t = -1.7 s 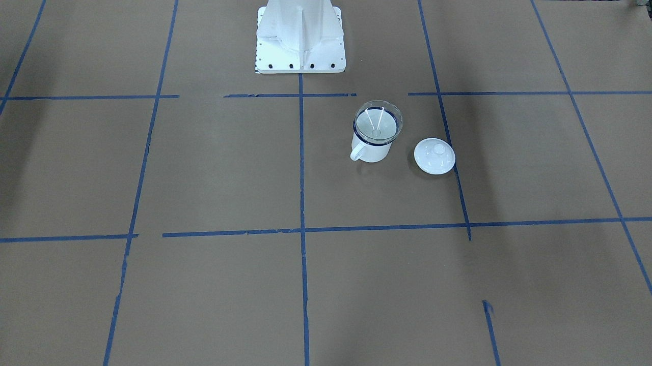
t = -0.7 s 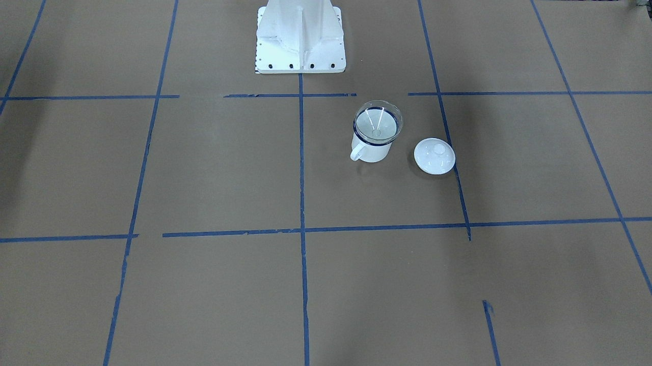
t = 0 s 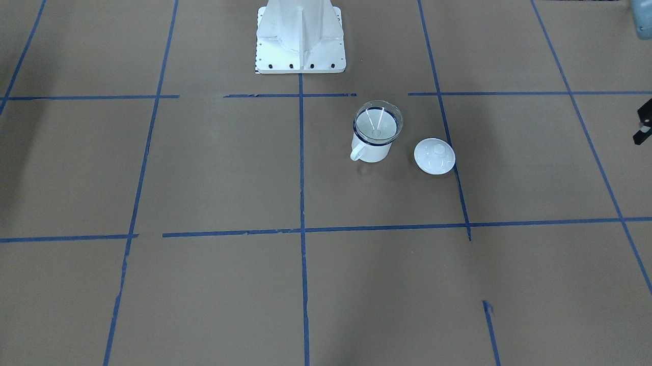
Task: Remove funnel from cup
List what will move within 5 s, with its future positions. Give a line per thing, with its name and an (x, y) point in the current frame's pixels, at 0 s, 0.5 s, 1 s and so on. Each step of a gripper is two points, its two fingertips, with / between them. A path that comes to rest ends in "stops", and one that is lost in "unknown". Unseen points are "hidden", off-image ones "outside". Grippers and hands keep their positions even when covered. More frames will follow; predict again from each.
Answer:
clear plastic funnel: (378, 124) (378, 124) (378, 124) (378, 124) (378, 124) (378, 124) (378, 124) (378, 123) (378, 120) (404, 105) (430, 105)
robot's left gripper: outside/(638, 143) (600, 165)/(548, 153) (490, 145)/(444, 141) (421, 117)/(381, 120) (388, 111)/(352, 114) (376, 122)/(346, 125) (366, 125)/(352, 127) (362, 125)/(353, 126) (357, 123)/(356, 123) (370, 102)/(368, 102) (406, 95)/(404, 95)

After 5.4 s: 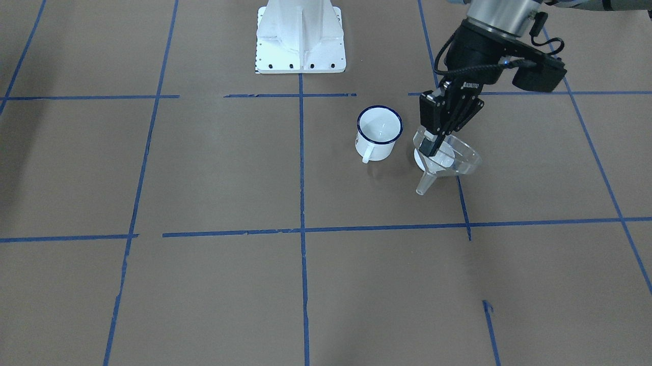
clear plastic funnel: (444, 156) (444, 208) (444, 260) (432, 267) (426, 263) stops
robot's left gripper: (427, 155)/(425, 155) (450, 249)/(449, 250) (446, 277)/(446, 278) (433, 272)/(433, 273) (423, 265)/(423, 266) (424, 257)/(421, 264) (426, 246)/(414, 254) (449, 207)/(430, 208) (464, 174)/(438, 175) (472, 163)/(439, 165) (473, 163)/(439, 164)

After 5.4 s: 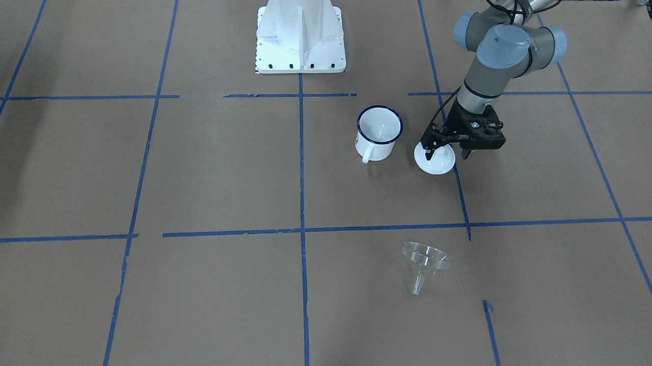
white round lid: (434, 156) (434, 156) (434, 156) (434, 155) (433, 155) (436, 141) (437, 126) (417, 117) (396, 108) (381, 104) (380, 111)
robot's left gripper: (463, 159)/(430, 160) (457, 157)/(425, 157) (454, 156)/(428, 157) (451, 155)/(426, 155) (446, 154)/(430, 154) (445, 148)/(433, 148) (452, 121)/(438, 122) (428, 103)/(414, 106) (402, 99)/(389, 102) (392, 97)/(379, 100) (387, 111)/(374, 114)

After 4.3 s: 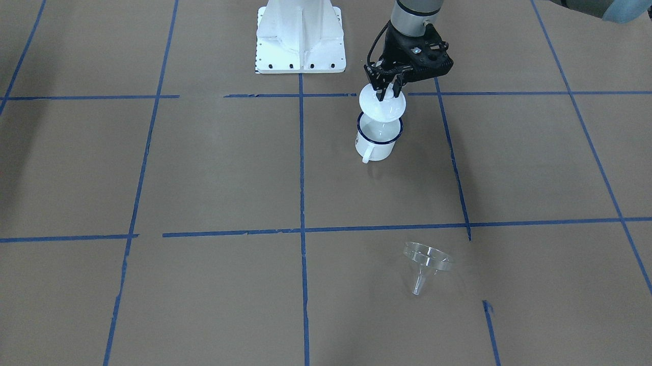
white round lid: (382, 102) (380, 109) (379, 116) (379, 120) stops
robot's left gripper: (394, 97)/(381, 100) (389, 105)/(376, 108) (388, 115)/(375, 118) (390, 115)/(377, 118) (392, 116)/(379, 119) (393, 116)/(381, 119) (392, 115)/(379, 118) (391, 115)/(379, 118) (391, 115)/(379, 118) (392, 115)/(378, 119) (403, 110)/(369, 118)

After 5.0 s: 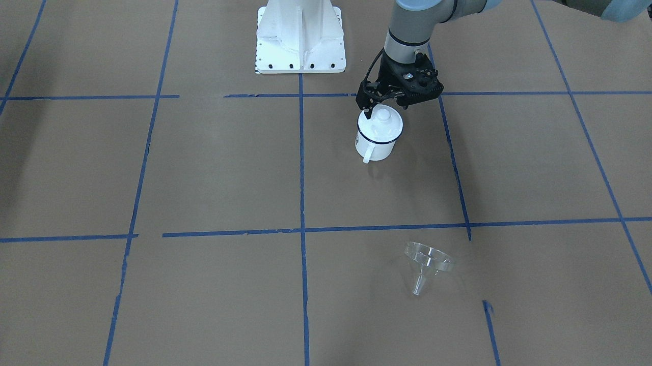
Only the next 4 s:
robot's left gripper: (403, 110)/(369, 118) (416, 116)/(379, 120) (505, 152)/(460, 151) outside/(606, 179) outside outside outside outside outside

